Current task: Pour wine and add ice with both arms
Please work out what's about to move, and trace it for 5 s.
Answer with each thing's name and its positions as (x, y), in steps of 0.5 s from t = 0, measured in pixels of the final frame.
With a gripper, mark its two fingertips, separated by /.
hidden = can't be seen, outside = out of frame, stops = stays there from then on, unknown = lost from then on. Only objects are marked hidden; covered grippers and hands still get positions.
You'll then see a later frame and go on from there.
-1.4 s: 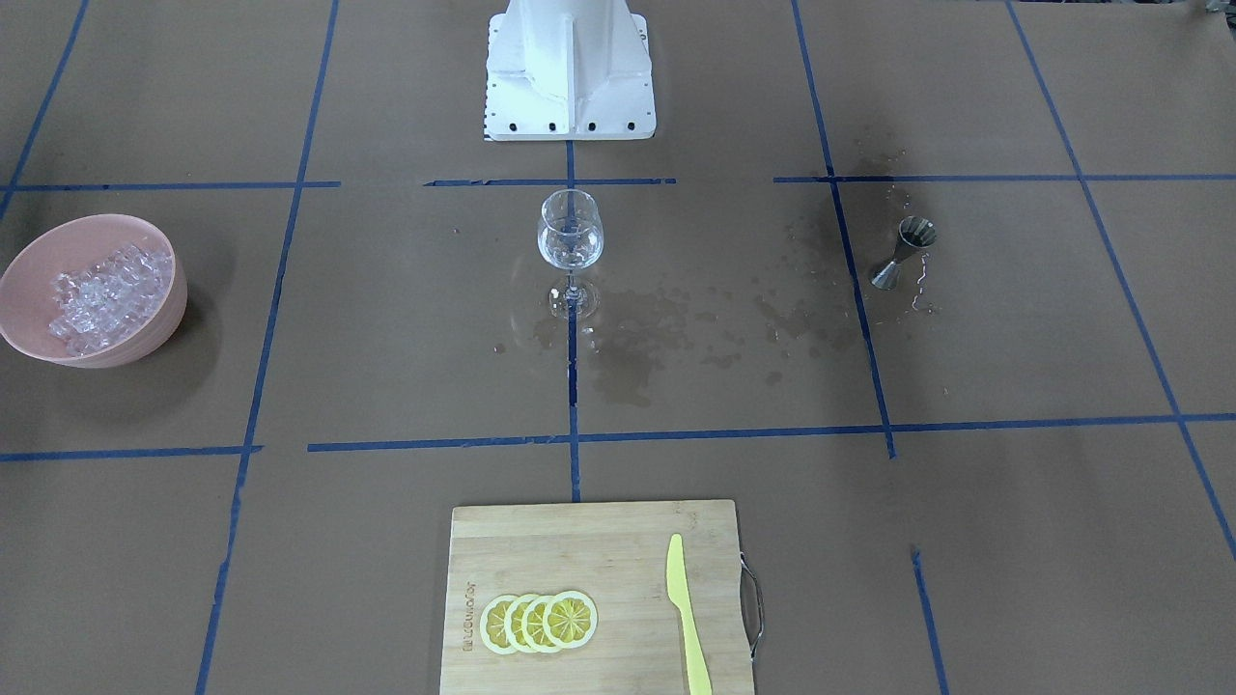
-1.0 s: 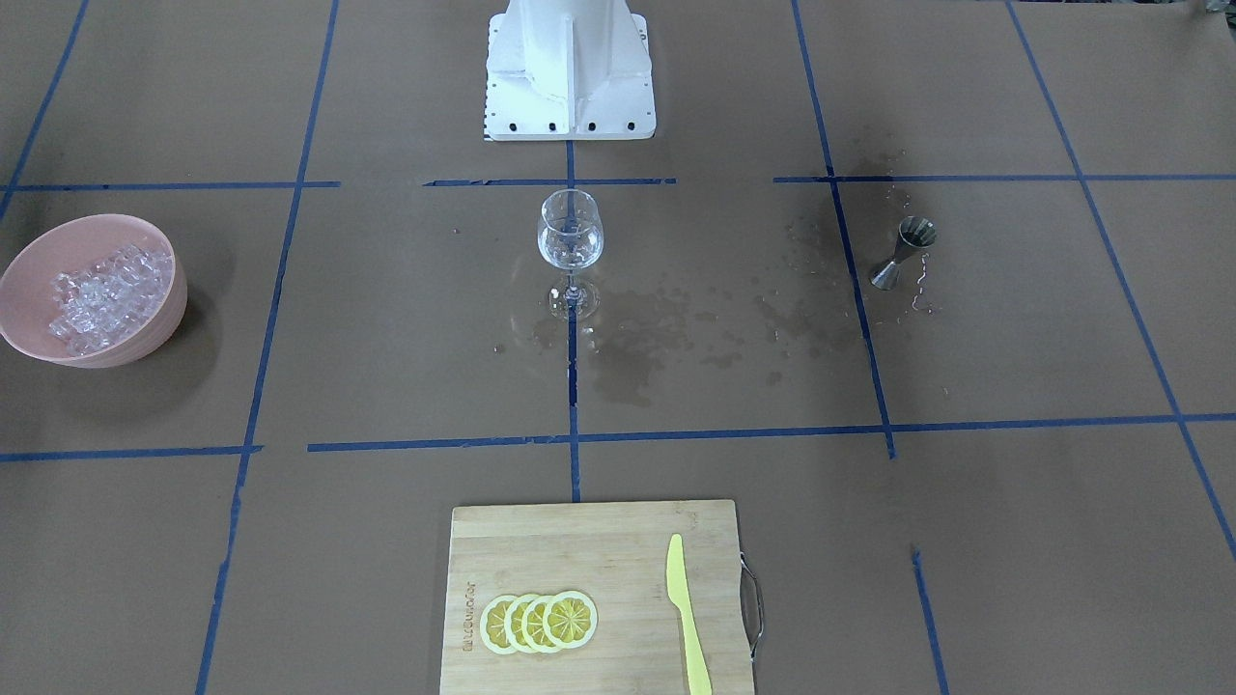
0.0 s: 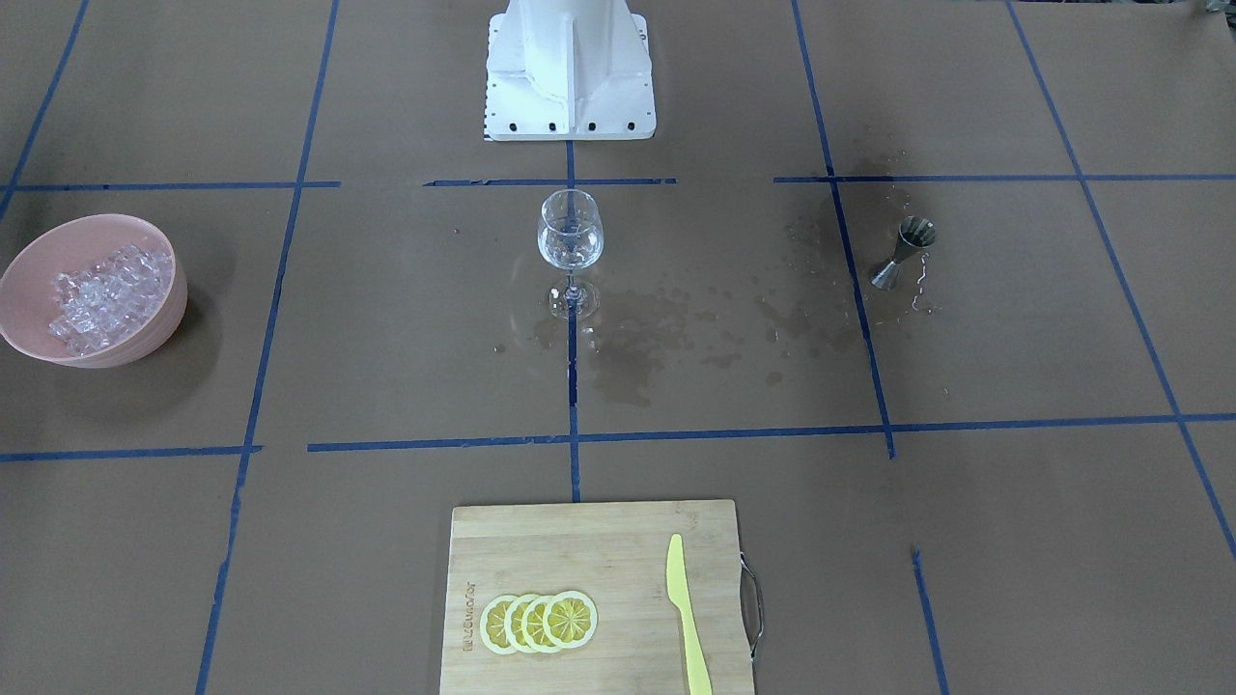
robot's left gripper: outside outside outside outside/(1225, 206) (1135, 284)/(1064, 255) (1002, 294)/(935, 275) (990, 258)/(922, 246) (982, 241)/(914, 234) (972, 236)/(905, 230) (957, 236)/(891, 229) (946, 251)/(881, 245)

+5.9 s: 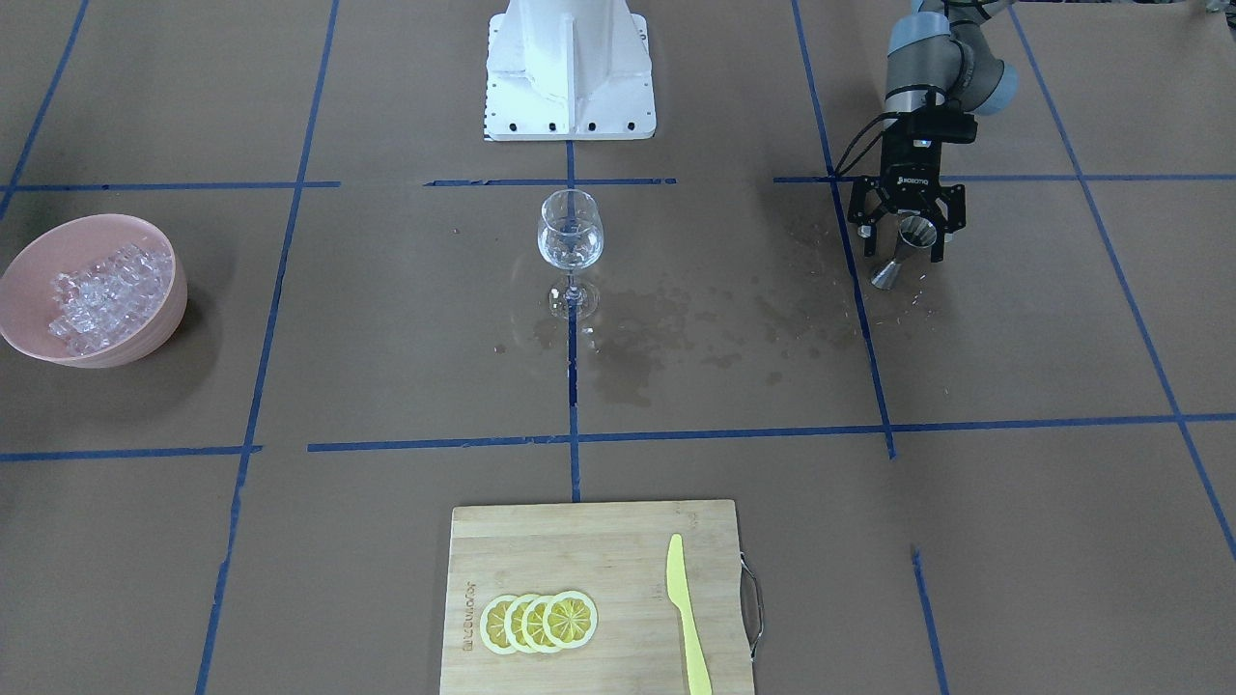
steel jigger: (904, 253) (904, 253) (905, 251) (909, 243) (913, 236) (891, 224) (830, 204) (771, 187) (727, 187) (682, 187) (659, 189)
robot's left gripper: (933, 264)/(873, 259) (929, 267)/(878, 262) (912, 270)/(894, 269) (913, 267)/(899, 266) (915, 263)/(900, 261) (909, 245)/(893, 243) (853, 225)/(836, 223) (772, 209)/(754, 208) (724, 203)/(706, 204) (690, 208)/(675, 211) (663, 203)/(649, 208)

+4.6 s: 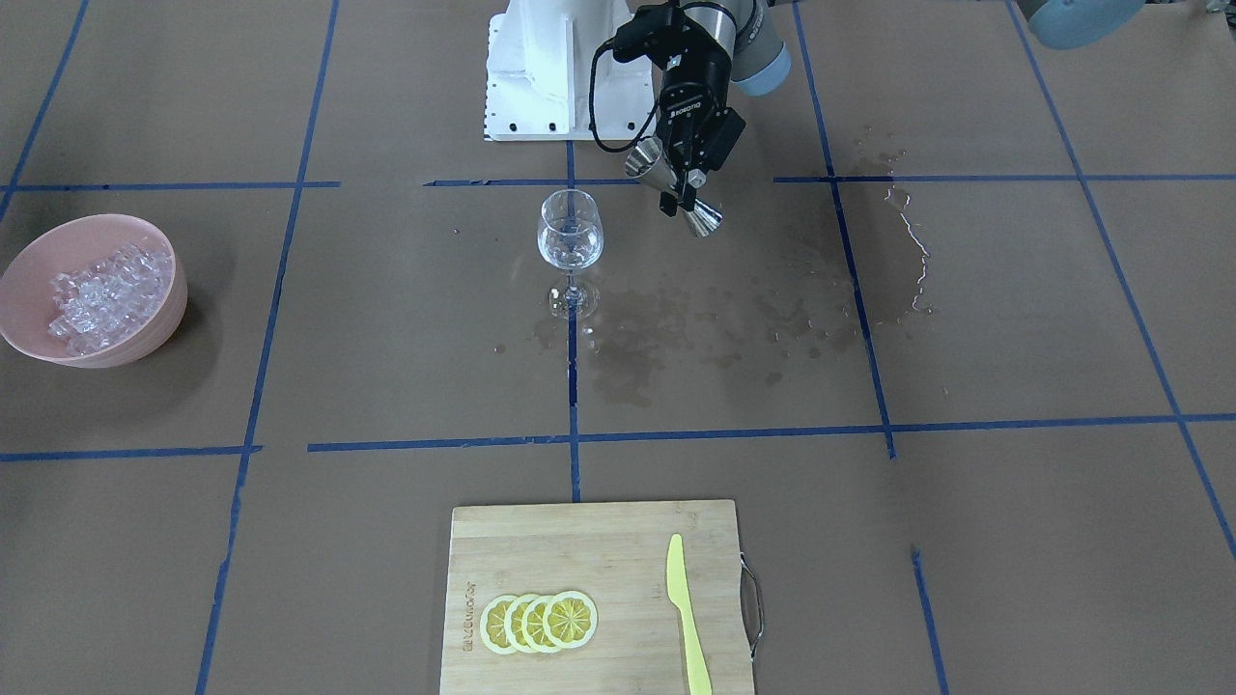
steel jigger: (674, 187) (655, 190) (636, 193) (620, 195) (622, 197) (624, 198) (646, 200) (722, 206) (799, 212) (846, 208) (892, 204)
robot's left gripper: (687, 208)/(672, 212) (658, 203)/(644, 208) (634, 210)/(624, 216) (631, 212)/(625, 220) (634, 214)/(631, 223) (634, 214)/(634, 223) (633, 210)/(635, 219) (699, 207)/(693, 218) (807, 224)/(796, 234) (933, 227)/(919, 236) (964, 222)/(944, 226)

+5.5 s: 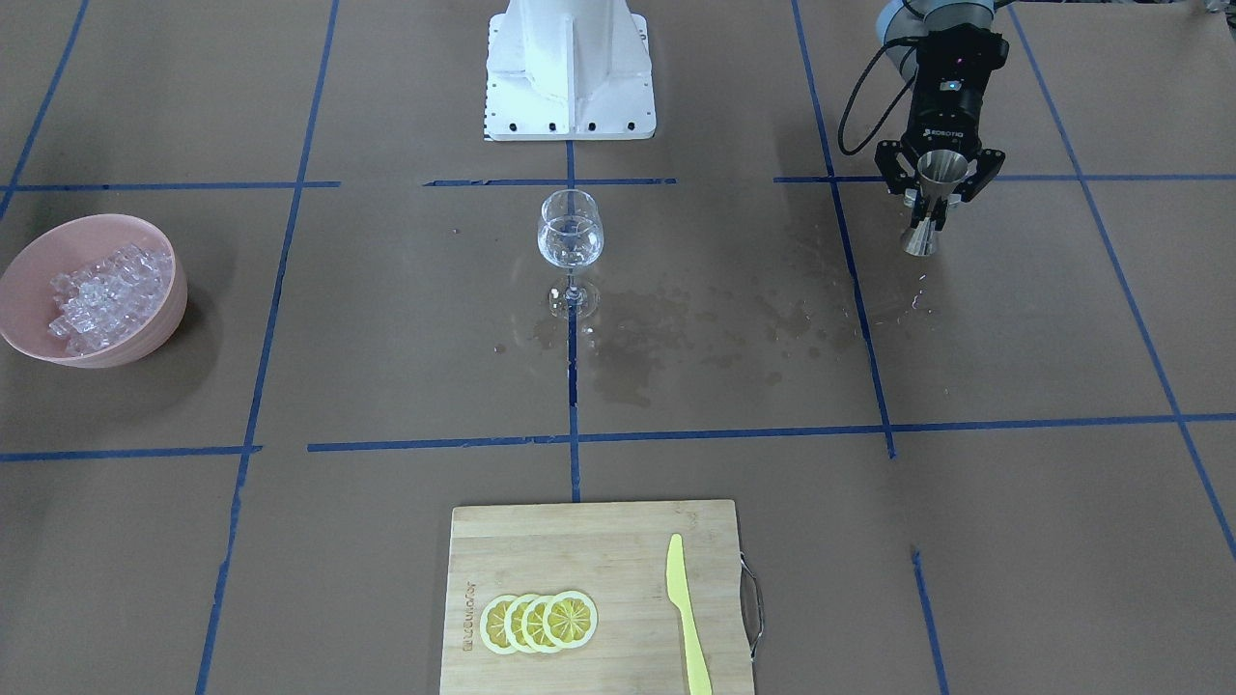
steel jigger: (933, 201) (942, 215) (952, 222) (962, 229) (955, 227) (947, 225) stops
robot's left gripper: (939, 226)/(919, 224) (944, 242)/(926, 238) (951, 254)/(936, 249) (965, 257)/(950, 253) (952, 251)/(938, 248) (946, 251)/(932, 248) (943, 250)/(929, 247) (940, 249)/(926, 246) (942, 248)/(922, 244) (947, 247)/(914, 239) (956, 238)/(898, 219)

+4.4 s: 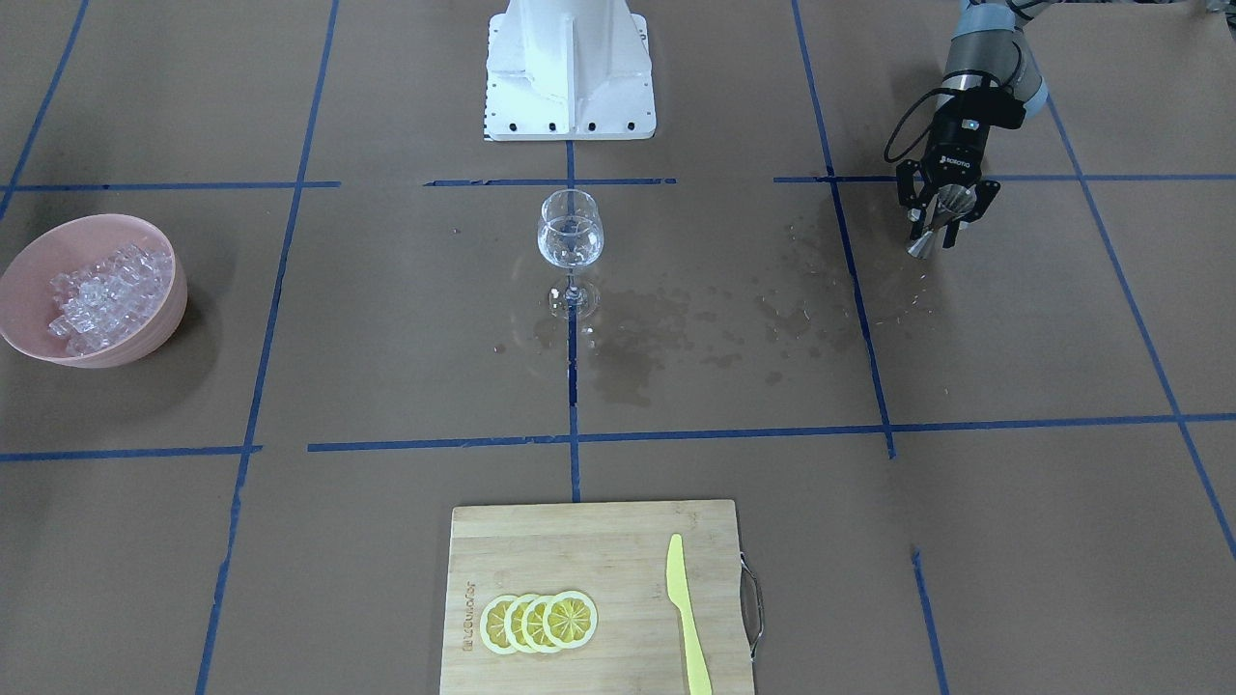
robot's left gripper: (946, 248)/(916, 240) (956, 239)/(897, 221) (974, 225)/(914, 205) (992, 216)/(934, 194) (1047, 219)/(985, 198) (1147, 273)/(1071, 254) (1201, 322)/(1121, 297) (1206, 303)/(1134, 285) (1201, 288)/(1131, 274) (1195, 273)/(1126, 259) (1199, 268)/(1129, 255)
robot's right gripper: outside outside outside outside outside outside outside (30, 296)/outside (90, 274)/(11, 284) (111, 281)/(36, 287) (128, 295)/(64, 300)

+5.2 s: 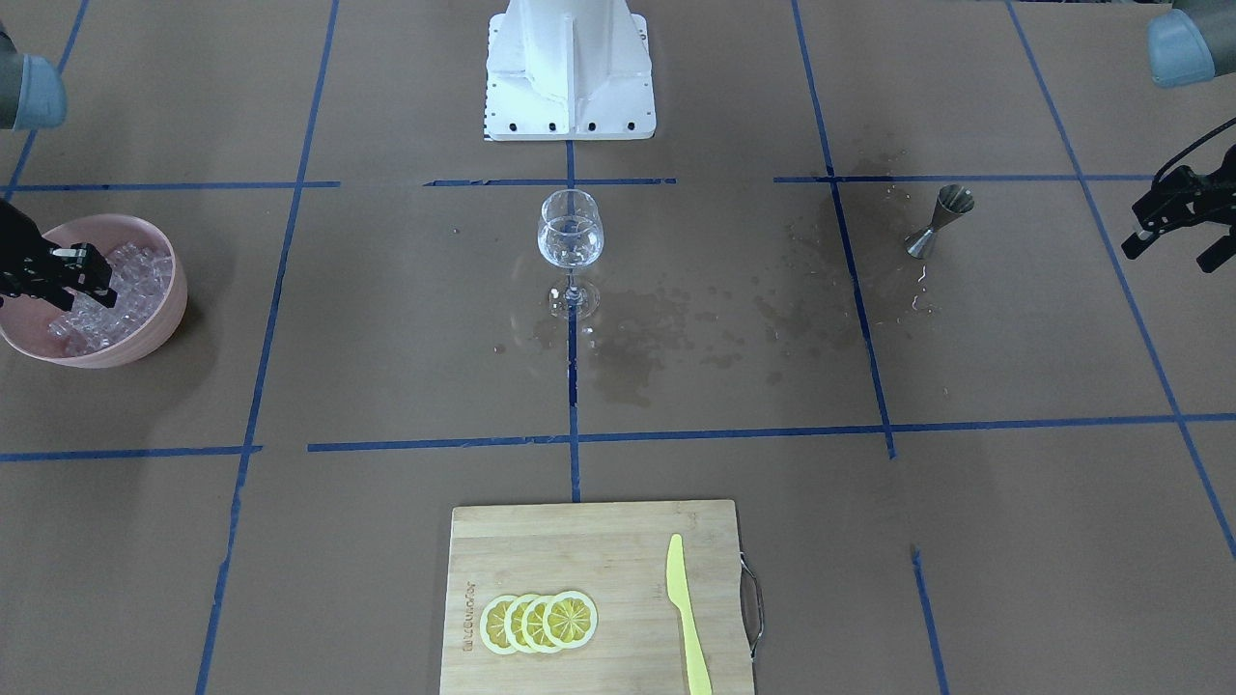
clear ice cube: (95, 299) (95, 299) (196, 274) (315, 244) (435, 215) (559, 199) (565, 200) (570, 206) (570, 241) stops
robot's left gripper: (1200, 268)/(1130, 255) (1201, 266)/(1132, 253) (1208, 257)/(1138, 244) (1208, 252)/(1138, 238) (1208, 251)/(1138, 237) (1208, 251)/(1138, 237) (1209, 250)/(1138, 236) (1210, 249)/(1140, 235) (1211, 243)/(1141, 229) (1213, 241)/(1142, 226) outside/(1173, 227)
robot's right gripper: (122, 296)/(76, 300) (109, 290)/(91, 292) (117, 268)/(98, 271) (207, 256)/(187, 258) (446, 216)/(427, 217) (582, 196)/(562, 197) (596, 197)/(576, 197) (585, 200)/(564, 200) (599, 197)/(539, 196) (500, 203)/(428, 200) (217, 234)/(137, 237)

